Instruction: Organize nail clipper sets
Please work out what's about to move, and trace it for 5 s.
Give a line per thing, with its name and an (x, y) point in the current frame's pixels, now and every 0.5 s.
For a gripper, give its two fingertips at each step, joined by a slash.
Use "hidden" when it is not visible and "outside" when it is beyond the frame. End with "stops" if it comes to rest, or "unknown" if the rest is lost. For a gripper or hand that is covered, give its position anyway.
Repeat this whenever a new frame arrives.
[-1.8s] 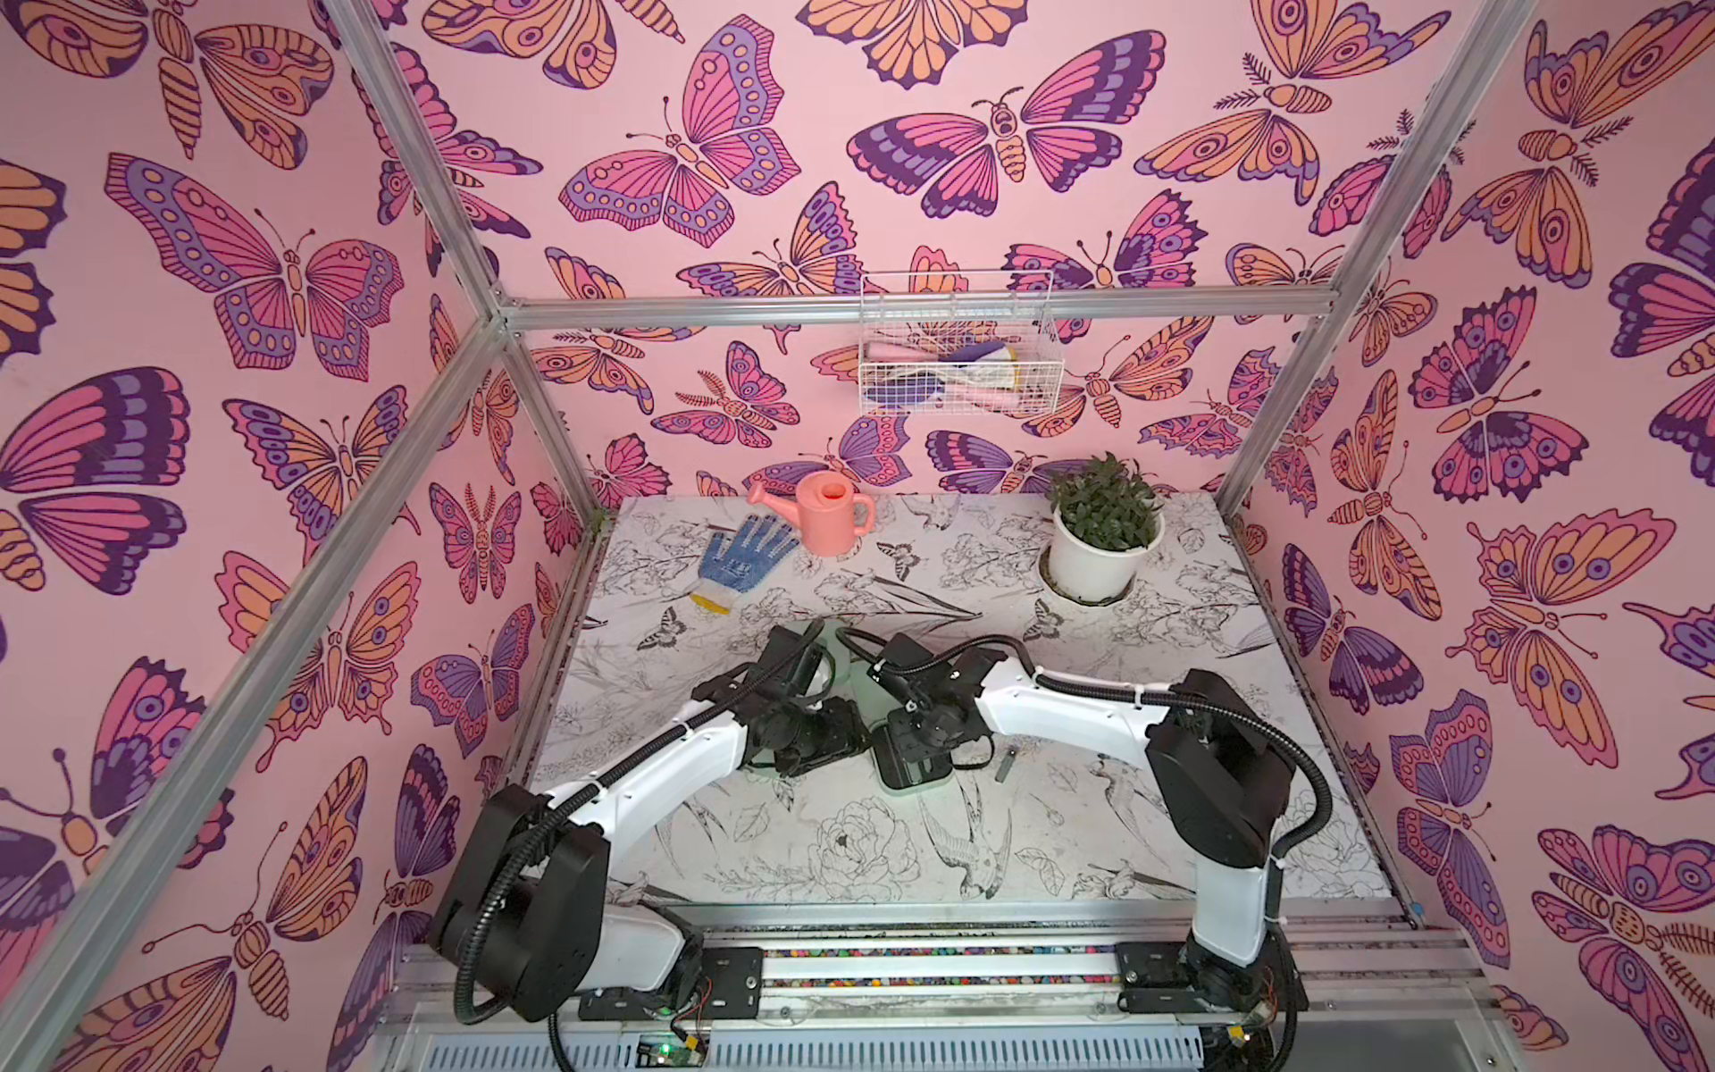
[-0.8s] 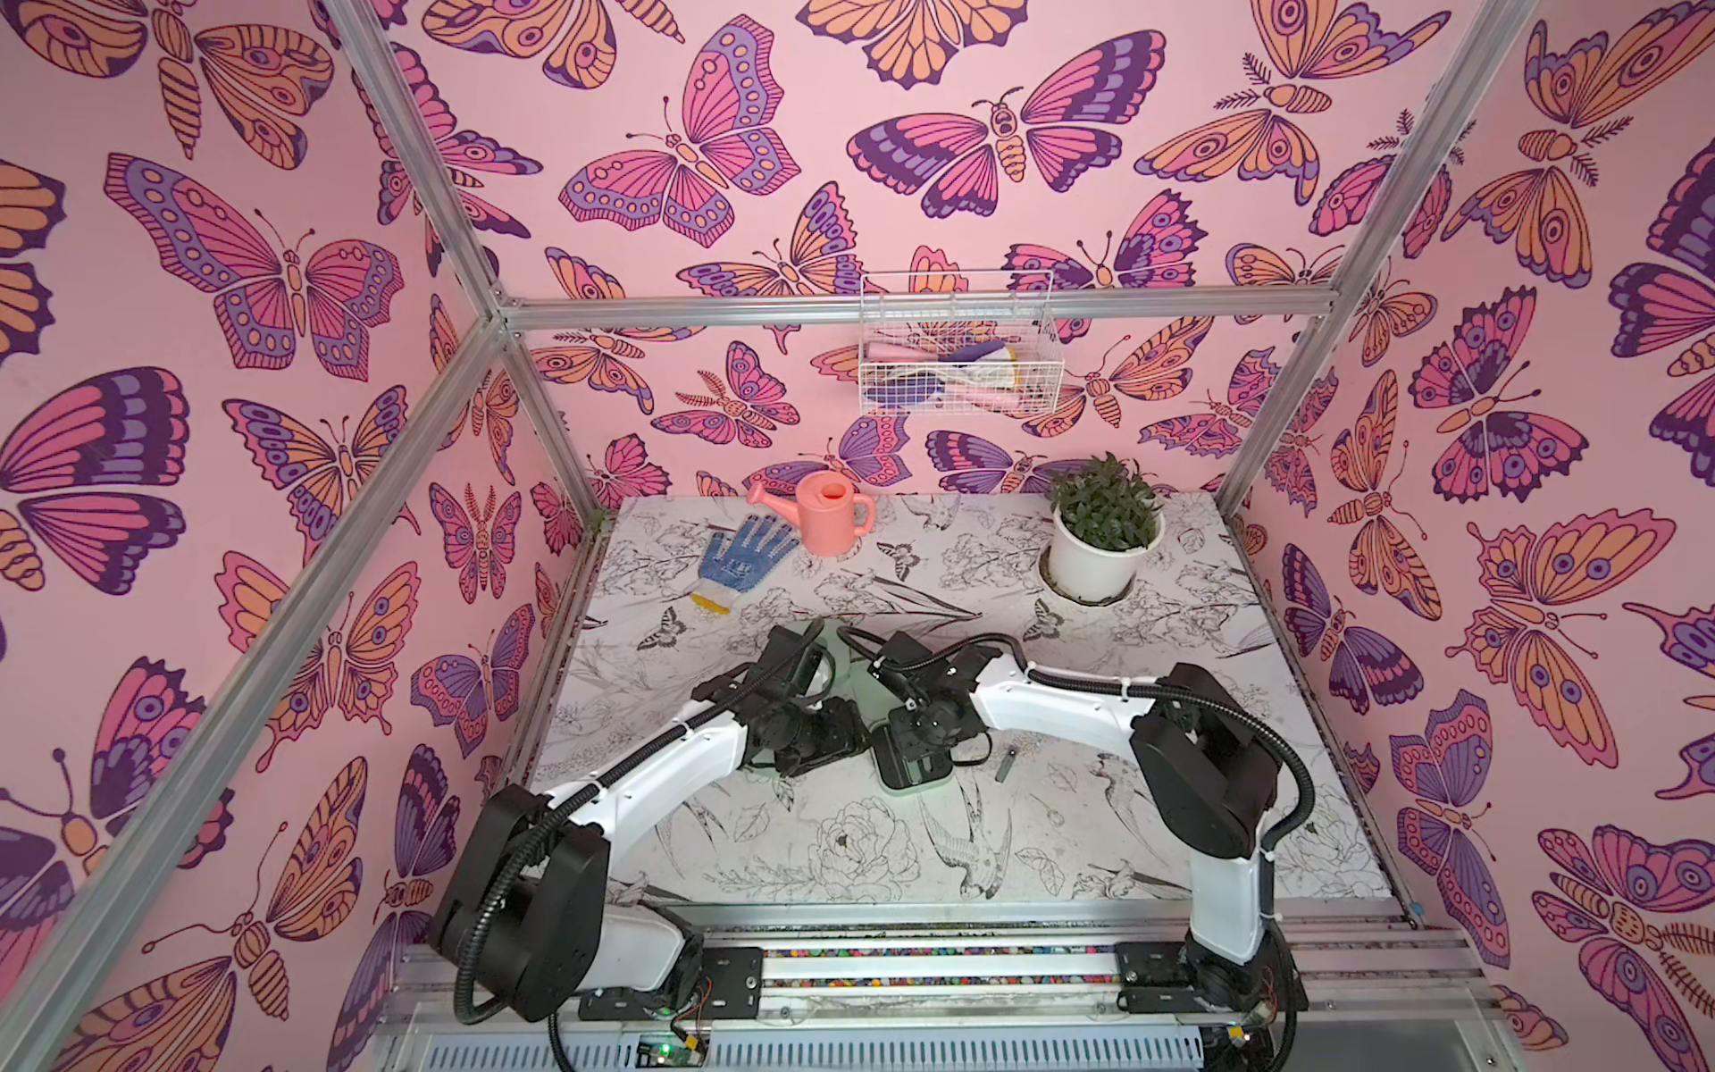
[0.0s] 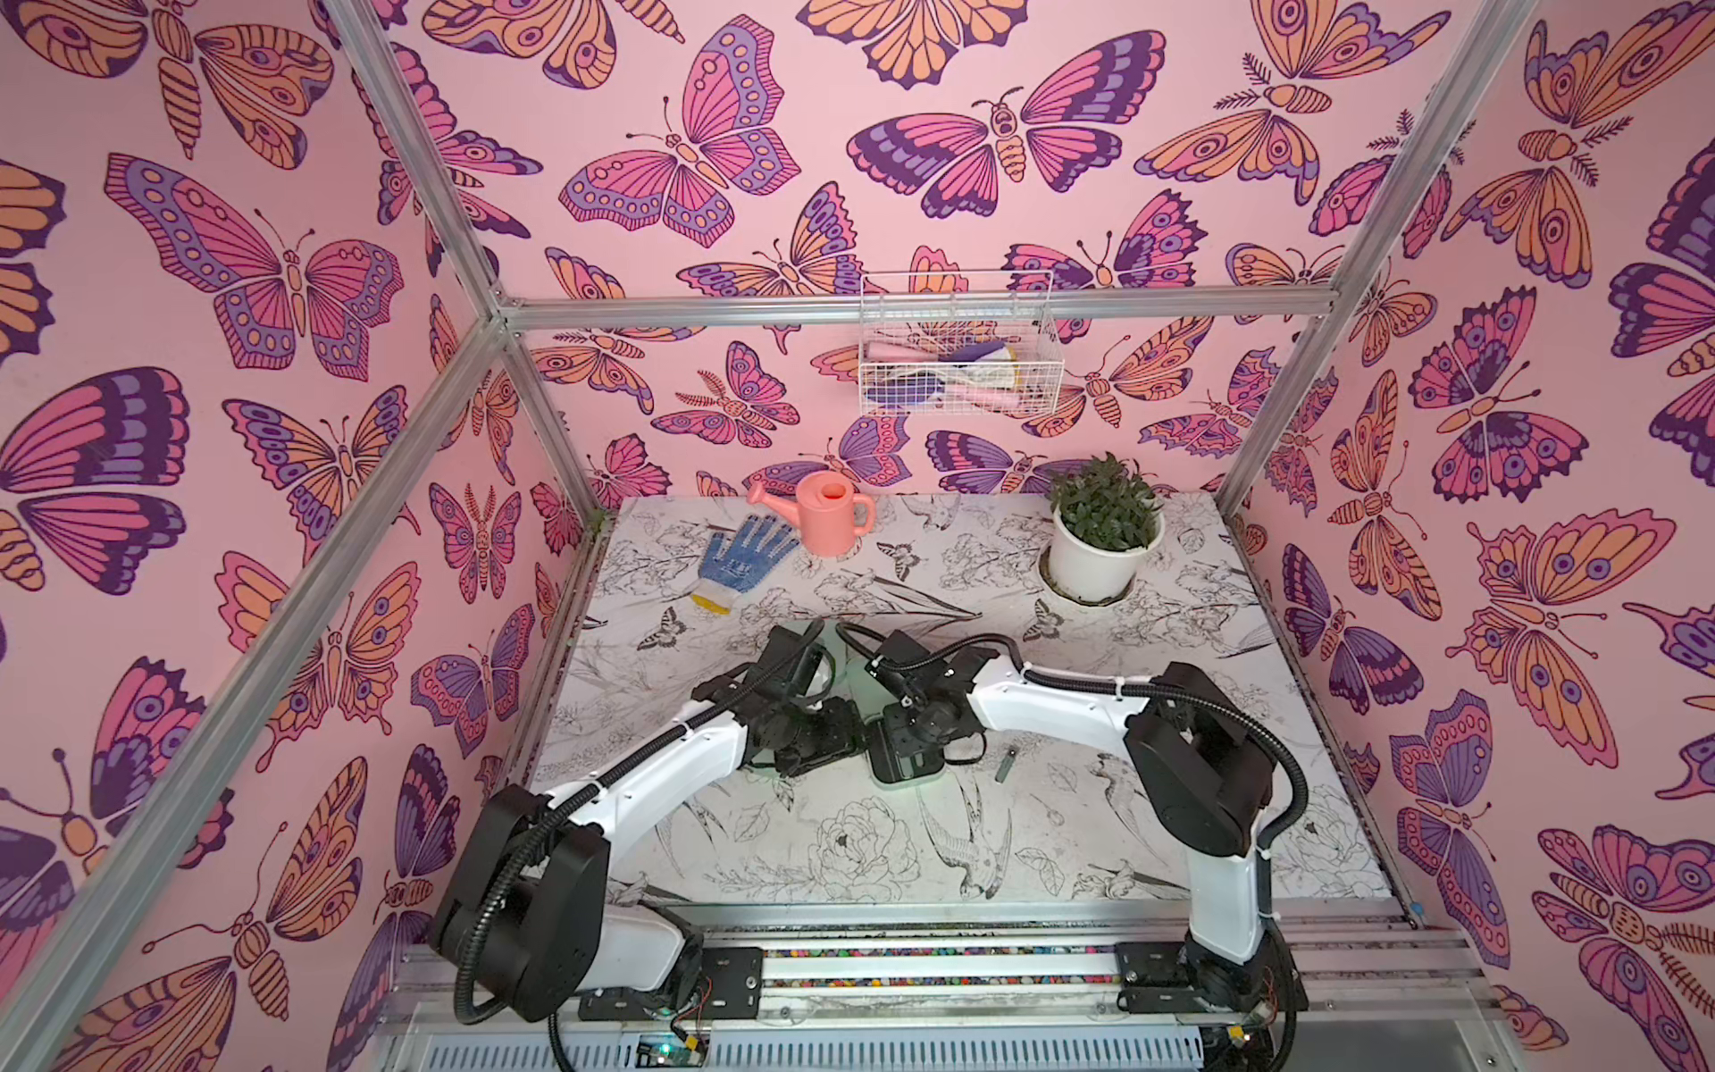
small dark nail clipper: (1005, 764) (1005, 764) (1005, 764) hidden hidden hidden (930, 740) (918, 744) stops
robot's right gripper: (907, 735)/(911, 734) (899, 737)/(913, 734) (917, 718)/(931, 715) (994, 762)/(1027, 765) (996, 760)/(1022, 764) (1002, 756)/(1010, 758) (975, 740)/(981, 740) (923, 742)/(929, 741) stops

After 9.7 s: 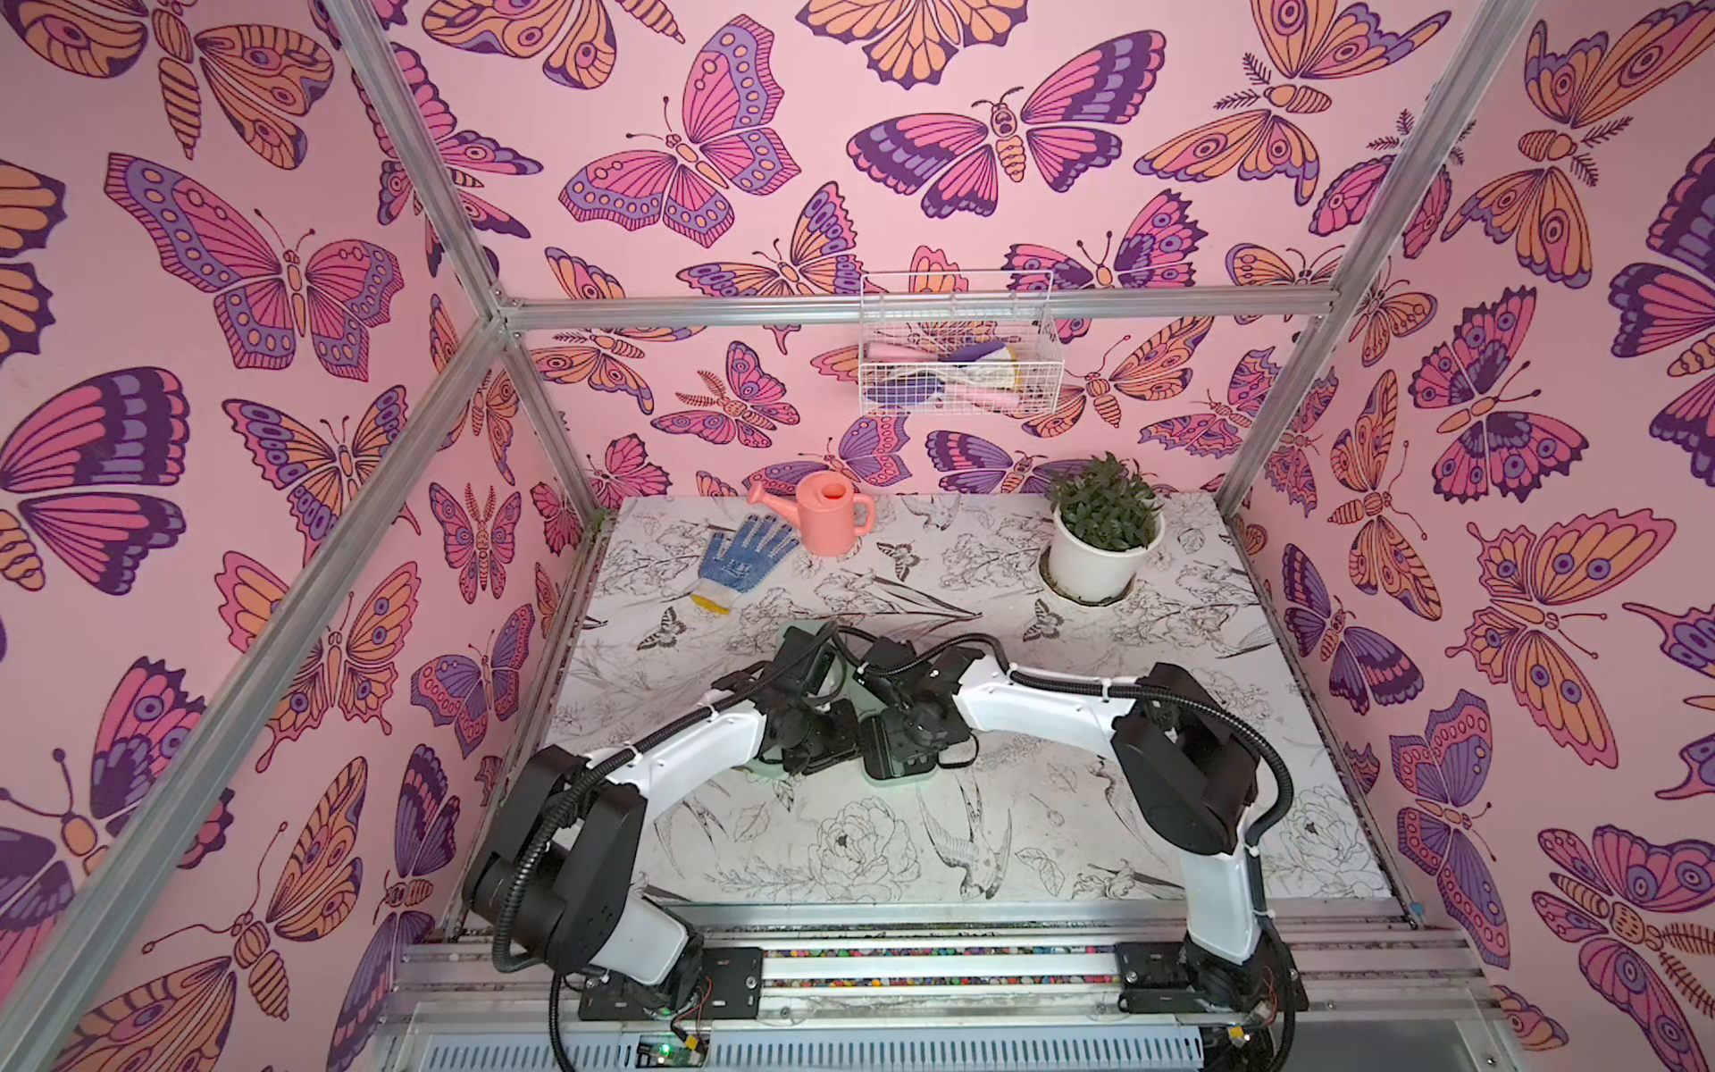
mint green manicure case: (890, 713) (890, 713) (890, 713) (896, 709) (908, 697) (917, 699) (919, 697) stops
small dark nail clipper: hidden (908, 745) (908, 745) (917, 738) (936, 718) (948, 716) stops
robot's left gripper: (843, 757)/(869, 748) (837, 753)/(862, 744) (843, 765)/(852, 762) (852, 776)/(863, 772) (831, 776)/(863, 764) (832, 785)/(868, 764) (877, 748)/(902, 719) (894, 721)/(908, 691) (885, 711)/(897, 683) (884, 708)/(907, 685) (903, 709)/(933, 697)
robot's right gripper: (913, 740)/(915, 739) (913, 718)/(932, 713) (926, 738)/(943, 735) (938, 742)/(943, 740) (961, 711)/(962, 710) (976, 693)/(976, 692) stops

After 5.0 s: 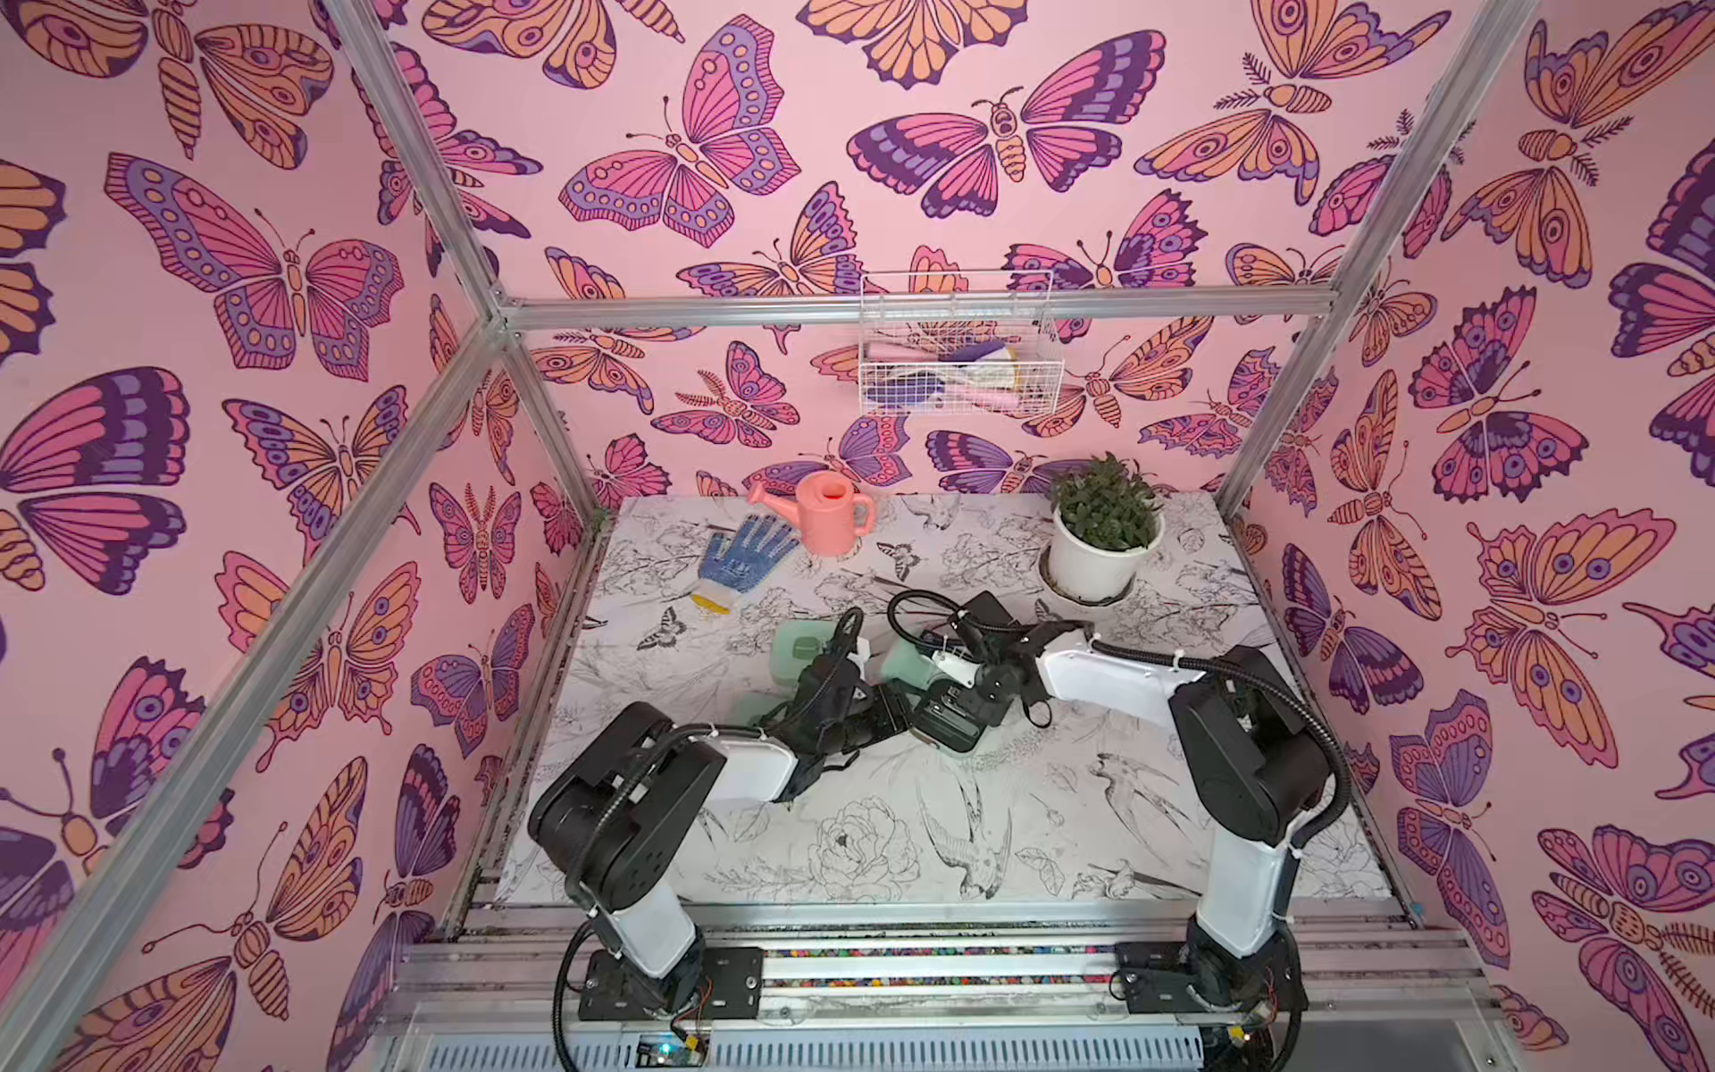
robot's left gripper: (900, 710)/(930, 697) (903, 712)/(936, 702) (901, 705)/(935, 697) (840, 708)/(870, 689) (879, 726)/(894, 695) (885, 713)/(897, 684) (889, 705)/(899, 678) (888, 697)/(902, 672) (897, 688)/(912, 667) (901, 685)/(921, 668) (903, 682)/(929, 672)
robot's right gripper: (975, 691)/(975, 691) (979, 691)/(980, 691) (973, 694)/(983, 681) (972, 696)/(987, 683) (997, 672)/(1028, 676) (983, 711)/(1007, 727) (977, 722)/(993, 733) stops

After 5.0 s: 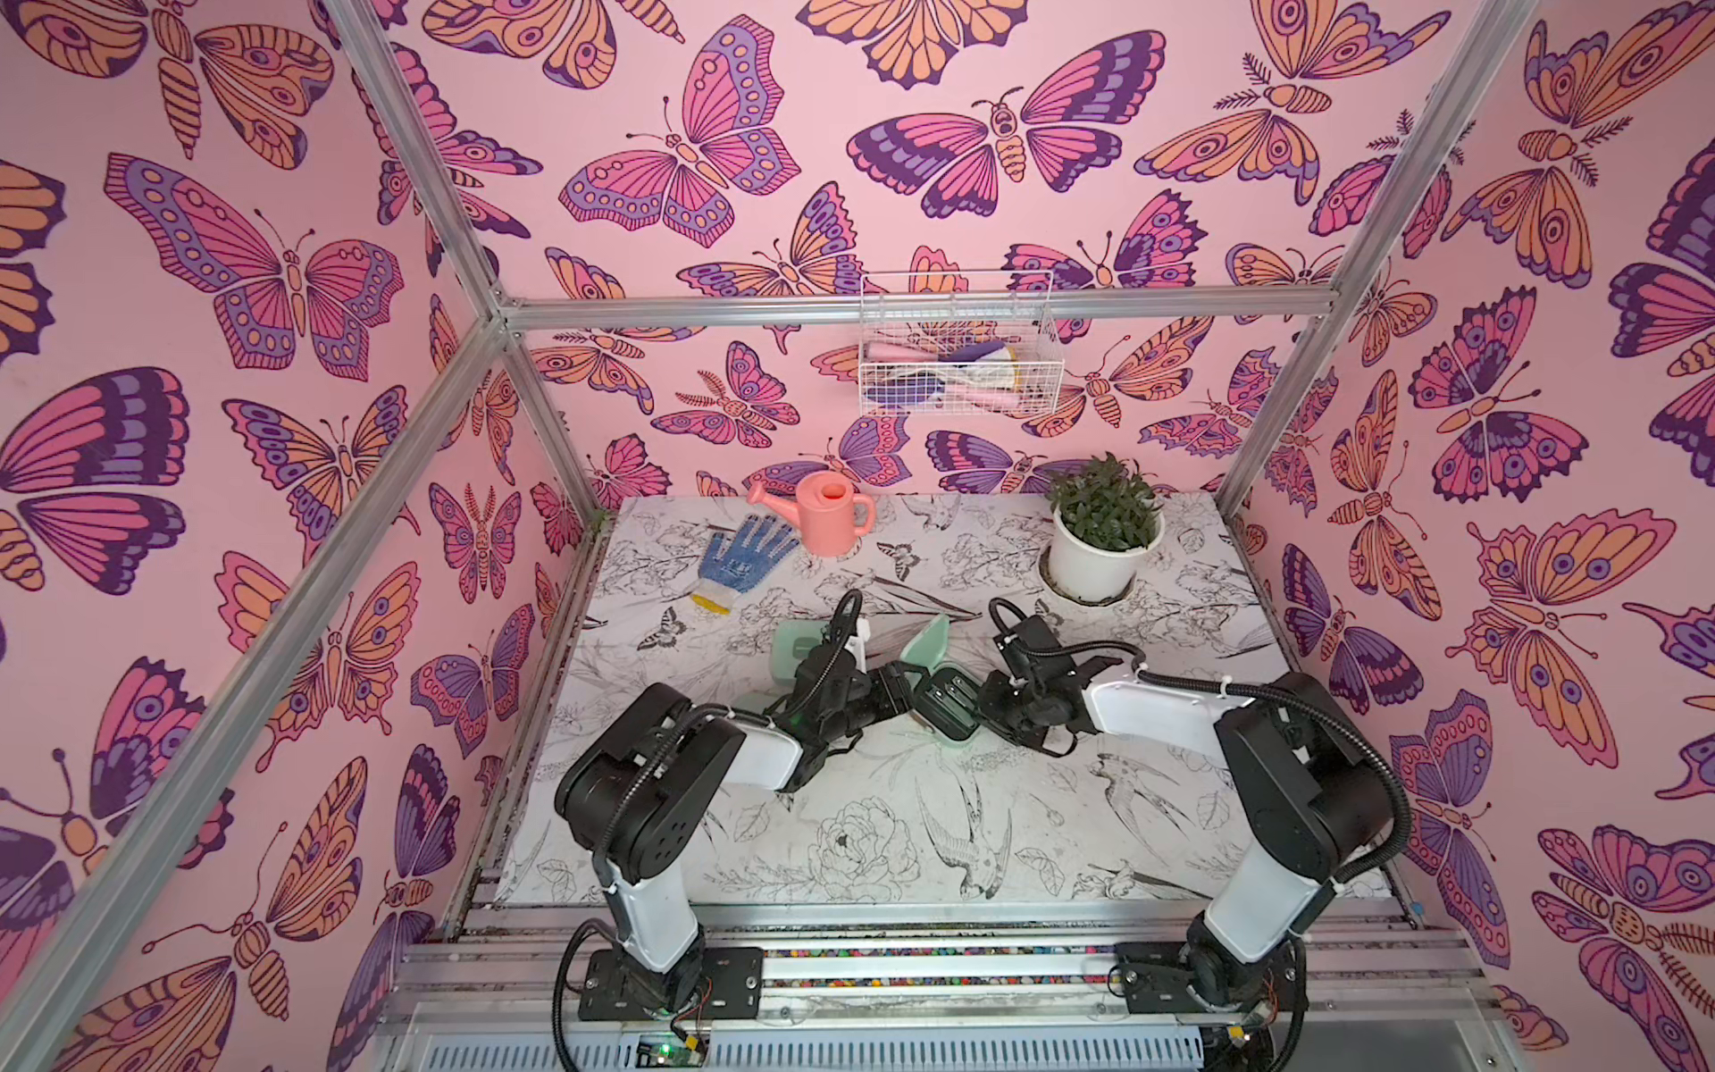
mint green manicure case: (941, 681) (951, 691) (961, 703) (970, 711) stops
robot's left gripper: (905, 683)/(930, 673) (914, 685)/(946, 680) (930, 683)/(963, 680) (955, 679)/(986, 675) (970, 727)/(985, 724) (946, 722)/(986, 718) (926, 697)/(963, 700) (930, 713)/(966, 720) stops
robot's right gripper: (973, 714)/(987, 724) (972, 714)/(987, 724) (985, 719)/(1005, 731) (1019, 729)/(1043, 742) (1004, 721)/(1022, 735) (995, 728)/(1011, 742) (1007, 735)/(1023, 750) (1009, 738)/(1025, 753) (1001, 730)/(1015, 744) stops

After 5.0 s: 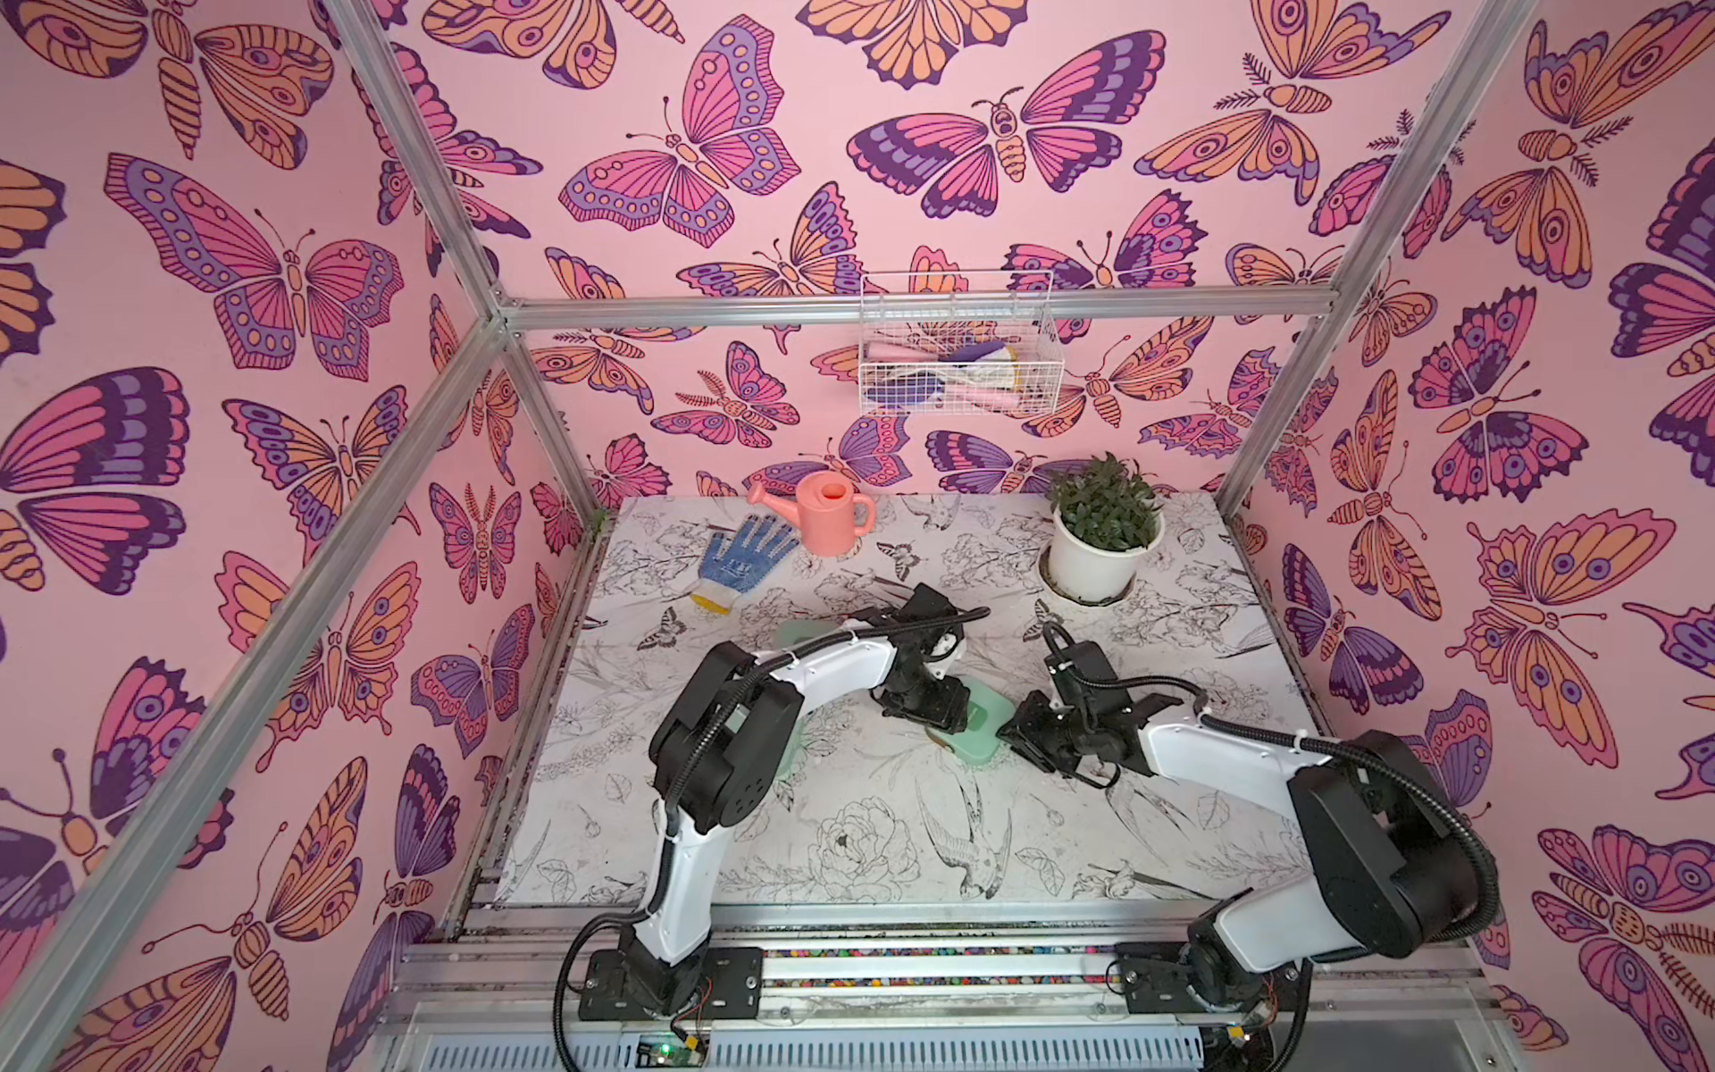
mint green manicure case: (975, 724) (973, 724) (973, 724) (973, 724) (971, 722) (967, 718) (954, 708) (936, 695) stops
robot's left gripper: (929, 719)/(965, 730) (929, 719)/(965, 730) (929, 719)/(965, 730) (930, 719)/(965, 730) (929, 719)/(965, 730) (925, 716)/(961, 727) (914, 706)/(951, 717) (891, 687)/(936, 695) (709, 532)/(787, 531) (662, 681)/(727, 672) (606, 665)/(668, 646)
robot's right gripper: (998, 732)/(1010, 745) (995, 732)/(1009, 746) (992, 723)/(1005, 736) (990, 729)/(1003, 742) (988, 729)/(1002, 743) (982, 723)/(995, 735) (970, 709)/(981, 720) (952, 692)/(968, 706) (1084, 578)/(1140, 582) (1136, 676)/(1191, 683) (1131, 635)/(1191, 645)

